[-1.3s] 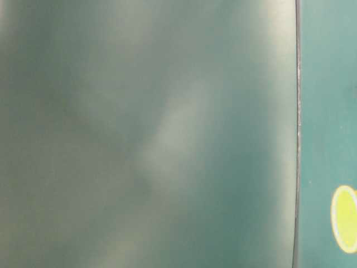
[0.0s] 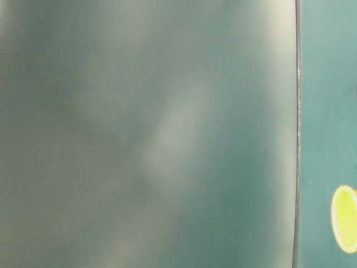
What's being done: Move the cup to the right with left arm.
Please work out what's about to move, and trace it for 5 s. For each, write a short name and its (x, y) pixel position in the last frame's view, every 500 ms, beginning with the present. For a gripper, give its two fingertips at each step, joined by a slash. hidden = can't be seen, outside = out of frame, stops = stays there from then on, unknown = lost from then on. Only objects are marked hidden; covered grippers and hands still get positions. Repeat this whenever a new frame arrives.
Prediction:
yellow cup: (351, 219) (351, 219) (351, 219) (351, 219) (351, 214) (352, 206) (351, 200) (334, 191) (317, 135) (302, 60) hidden
robot's left gripper: outside (243, 266)/outside (307, 242)/outside (324, 237)/(353, 258) (330, 216)/outside (346, 183)/outside (345, 176)/outside (298, 167)/(321, 174) (283, 109)/(302, 104) (266, 34)/(283, 14) outside

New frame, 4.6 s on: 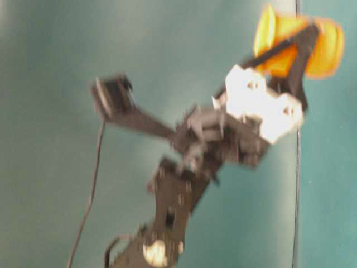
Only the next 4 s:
robot's left gripper: (263, 15)/outside outside outside outside outside outside outside outside outside

